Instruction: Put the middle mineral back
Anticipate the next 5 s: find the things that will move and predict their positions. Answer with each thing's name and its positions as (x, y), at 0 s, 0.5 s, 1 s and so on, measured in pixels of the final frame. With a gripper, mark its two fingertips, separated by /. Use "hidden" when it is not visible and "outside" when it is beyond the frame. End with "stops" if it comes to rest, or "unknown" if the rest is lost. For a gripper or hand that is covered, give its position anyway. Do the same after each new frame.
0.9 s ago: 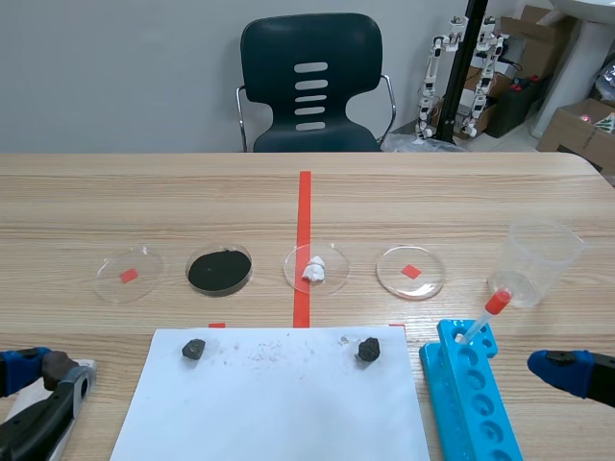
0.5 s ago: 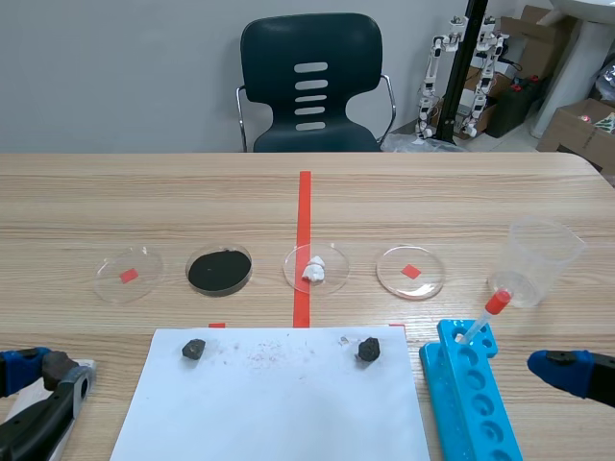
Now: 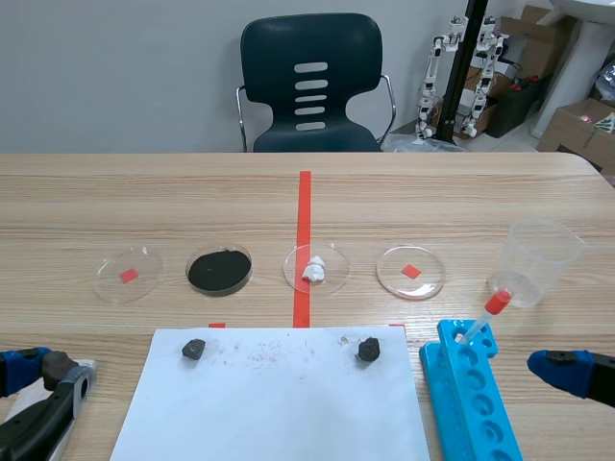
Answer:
dark gray mineral: (60, 371) (142, 330) (227, 292) (263, 304) (270, 327) hidden hidden (269, 339) stops
robot's left gripper: (48, 362)/(73, 372) (110, 329)/(131, 340) (234, 278)/(253, 289) (258, 298)/(274, 305) (262, 327)/(277, 331) (259, 336)/(274, 340) (241, 322)/(298, 337) (231, 312)/(298, 333) stops

